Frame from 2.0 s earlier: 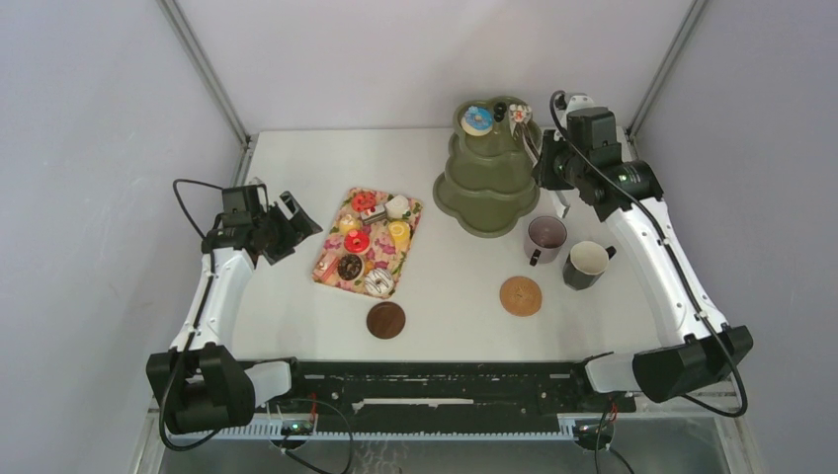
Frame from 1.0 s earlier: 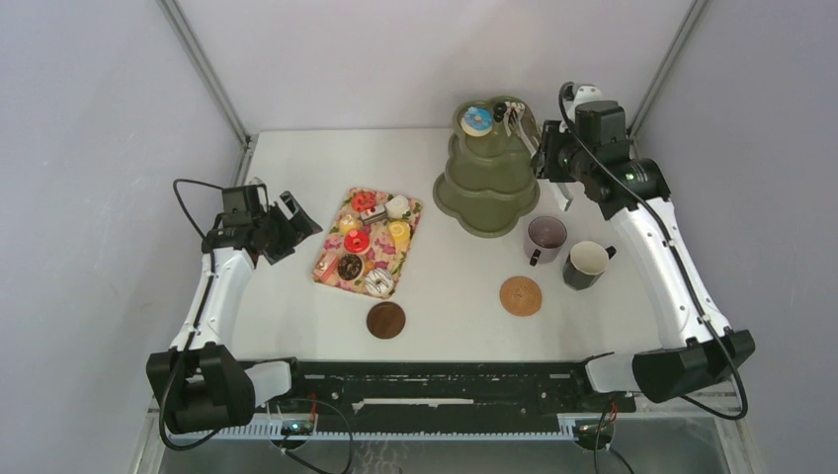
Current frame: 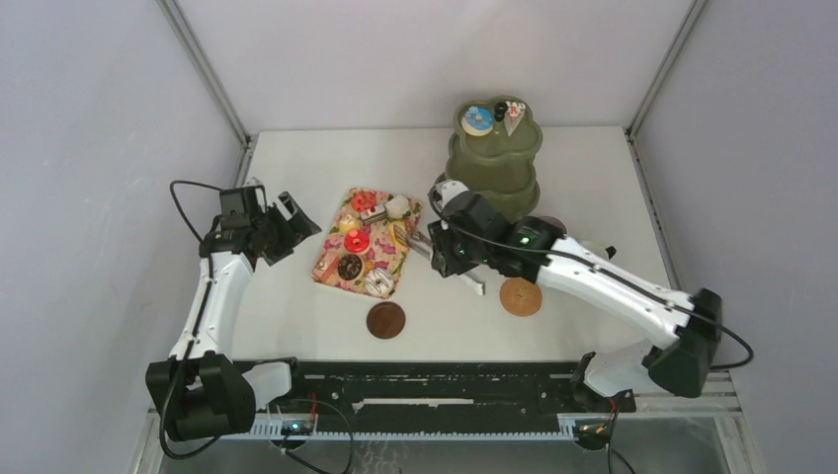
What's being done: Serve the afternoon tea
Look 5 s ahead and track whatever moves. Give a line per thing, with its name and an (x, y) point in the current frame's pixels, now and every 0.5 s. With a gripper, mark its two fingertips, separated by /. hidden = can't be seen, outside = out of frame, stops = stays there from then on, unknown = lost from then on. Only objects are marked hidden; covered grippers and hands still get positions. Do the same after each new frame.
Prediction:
metal serving tongs: (439, 258) (424, 259) (417, 260) (415, 263) (414, 259) (427, 245) (478, 216) (534, 195) (525, 191) (521, 187) (519, 185)
yellow roll cake: (399, 234) (399, 234) (398, 234) (397, 234) (392, 229) (390, 204) (437, 161) (505, 134) (496, 139) stops
robot's left gripper: (293, 248)/(318, 229) (293, 249)/(318, 230) (293, 249)/(318, 230) (293, 249)/(318, 230) (293, 249)/(318, 230) (293, 249)/(318, 230) (292, 249)/(318, 230) (305, 232)/(337, 223) stops
robot's right gripper: (435, 264)/(446, 258) (421, 266)/(435, 263) (414, 268)/(429, 265) (412, 268)/(427, 265) (419, 265)/(419, 265) (421, 252)/(422, 252) (509, 209)/(512, 208) (532, 200)/(538, 201) (525, 198)/(531, 198) (522, 192)/(527, 192) (519, 191)/(524, 192)

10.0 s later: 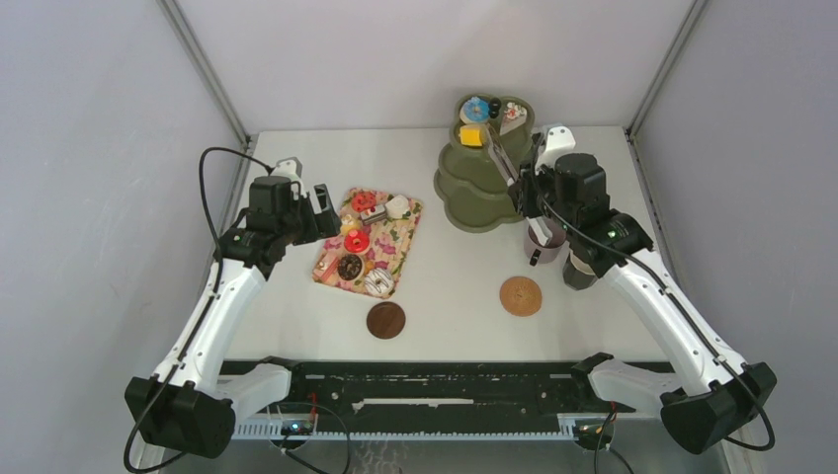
metal serving tongs: (516, 182) (520, 189) (522, 190) (521, 190) (513, 191) (508, 191) (455, 241) (421, 266) (406, 264) (393, 256) (390, 255)
robot's left gripper: (305, 228)/(339, 221) (305, 228)/(339, 221) (305, 228)/(339, 221) (305, 228)/(339, 221) (305, 228)/(339, 221) (305, 228)/(339, 221) (299, 229)/(334, 222) (292, 237)/(327, 228) stops
robot's right gripper: (510, 189)/(519, 187) (516, 195)/(524, 193) (518, 194)/(526, 192) (516, 197)/(524, 195) (510, 195)/(516, 194) (506, 199)/(513, 197) (440, 258)/(446, 254) (422, 276)/(432, 271) (407, 270)/(419, 267) (392, 262)/(406, 261) (391, 261)/(405, 261)

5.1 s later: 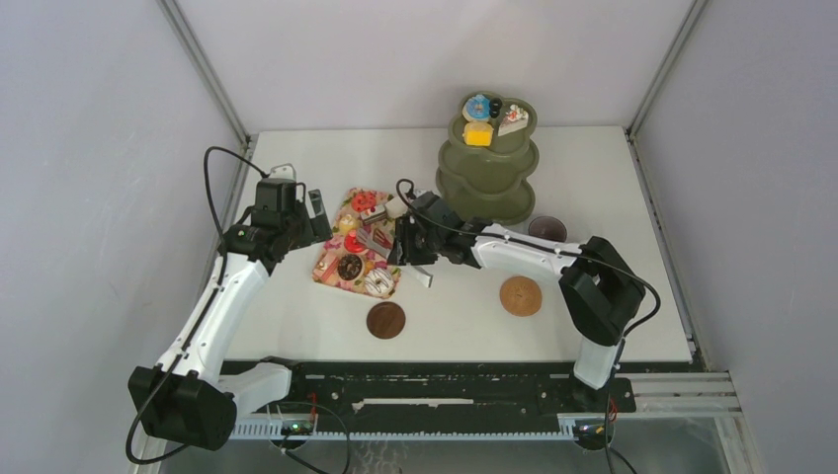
metal serving tongs: (390, 255) (392, 254) (397, 251) (427, 241) (490, 235) (545, 225) (554, 209) (543, 194) (531, 179) (533, 177) (538, 176)
red round cake: (356, 242) (358, 243) (361, 240) (383, 218) (448, 200) (512, 184) hidden hidden hidden hidden hidden
robot's right gripper: (390, 261)/(404, 260) (389, 261)/(398, 261) (397, 256)/(407, 256) (416, 248)/(425, 247) (485, 239)/(494, 240) (541, 231)/(550, 235) (554, 204)/(561, 210) (540, 189)/(546, 194) (525, 179)/(531, 184) (528, 178)/(534, 183) (529, 177)/(538, 186)

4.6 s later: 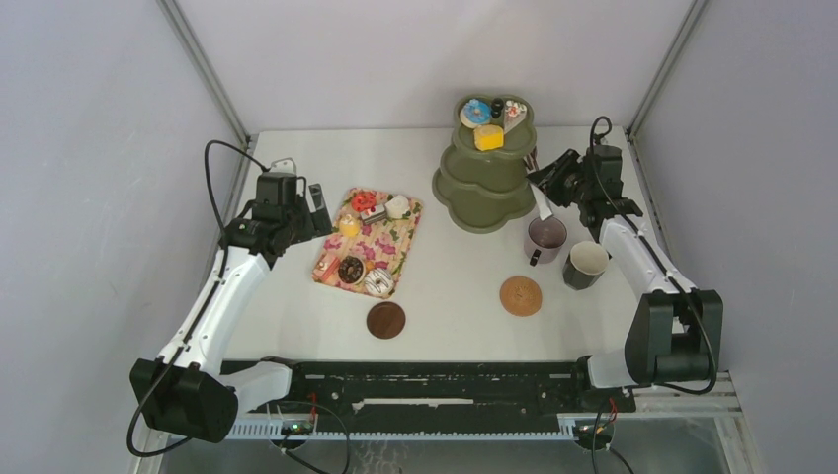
metal serving tongs: (534, 177) (538, 176) (558, 190) (531, 235) (478, 269) (432, 288) (424, 290) (425, 290) (428, 279) (460, 239) (473, 221)
white striped donut: (378, 282) (378, 282) (378, 282) (378, 282) (378, 282) (378, 282) (378, 282) (379, 282) (382, 270) (408, 213) (430, 190)
robot's right gripper: (528, 178)/(534, 183) (530, 176)/(540, 185) (552, 181)/(555, 184) (544, 232)/(549, 233) (455, 289)/(462, 286) (428, 295)/(439, 290) (422, 298)/(434, 293) (423, 293)/(432, 291) (427, 283)/(435, 282) (456, 245)/(464, 245) (489, 210)/(497, 213)

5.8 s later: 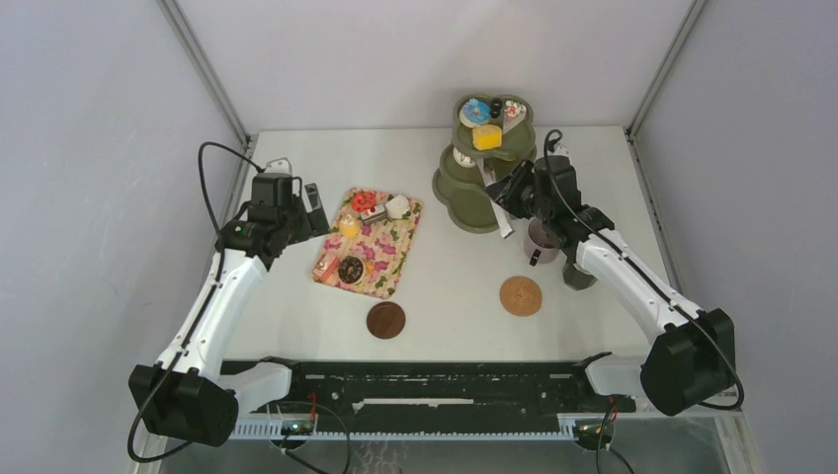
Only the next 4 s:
metal serving tongs: (492, 194) (486, 190) (487, 189) (497, 204) (481, 233) (439, 255) (428, 223) (422, 223) (422, 225)
robot's right gripper: (489, 190)/(496, 194) (483, 187)/(490, 192) (480, 186)/(491, 194) (487, 195)/(499, 203) (470, 253)/(482, 254) (434, 259)/(447, 258) (421, 223)/(435, 225) (416, 227)/(429, 229) (420, 231)/(420, 231)

